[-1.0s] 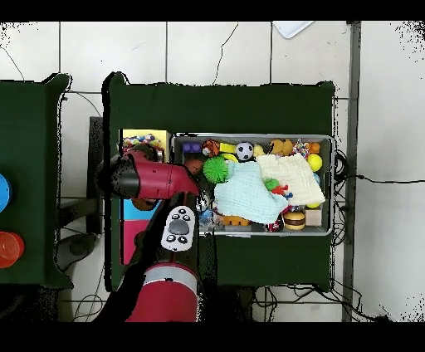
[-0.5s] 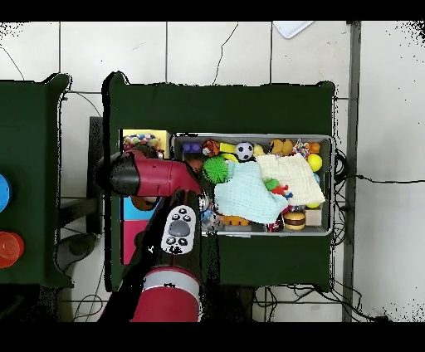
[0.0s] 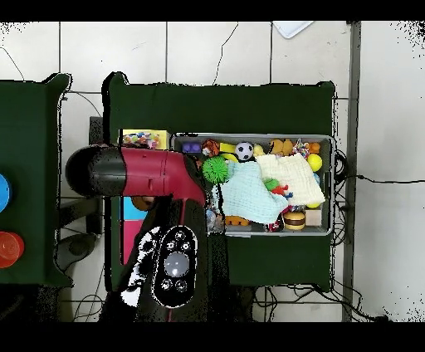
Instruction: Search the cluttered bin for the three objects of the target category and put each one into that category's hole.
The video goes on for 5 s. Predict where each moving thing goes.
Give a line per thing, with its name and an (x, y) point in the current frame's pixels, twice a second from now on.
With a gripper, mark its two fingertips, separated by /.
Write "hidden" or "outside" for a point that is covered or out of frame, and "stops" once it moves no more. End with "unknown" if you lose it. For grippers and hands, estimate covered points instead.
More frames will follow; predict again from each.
multicolored rope toy: (142, 149) (142, 149) hidden hidden hidden hidden hidden hidden (143, 157) stops
robot gripper: (122, 158)/(150, 158) (114, 155)/(145, 155) (102, 149)/(131, 149) (107, 148)/(134, 148) (119, 150)/(140, 150) (126, 150)/(135, 150) (128, 153)/(134, 153) (134, 153)/(139, 153) (141, 152)/(147, 152) stops

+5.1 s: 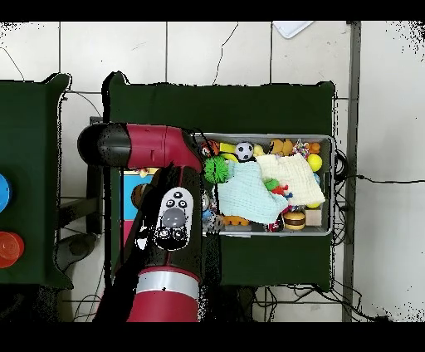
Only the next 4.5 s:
robot gripper: (141, 152)/(147, 152) (140, 154)/(146, 154) (139, 156)/(144, 156) (142, 157)/(147, 157) (144, 157)/(150, 157) (137, 160)/(143, 160) (131, 163)/(137, 163) (148, 161)/(155, 161) (165, 164)/(171, 164) (142, 177)/(148, 177)

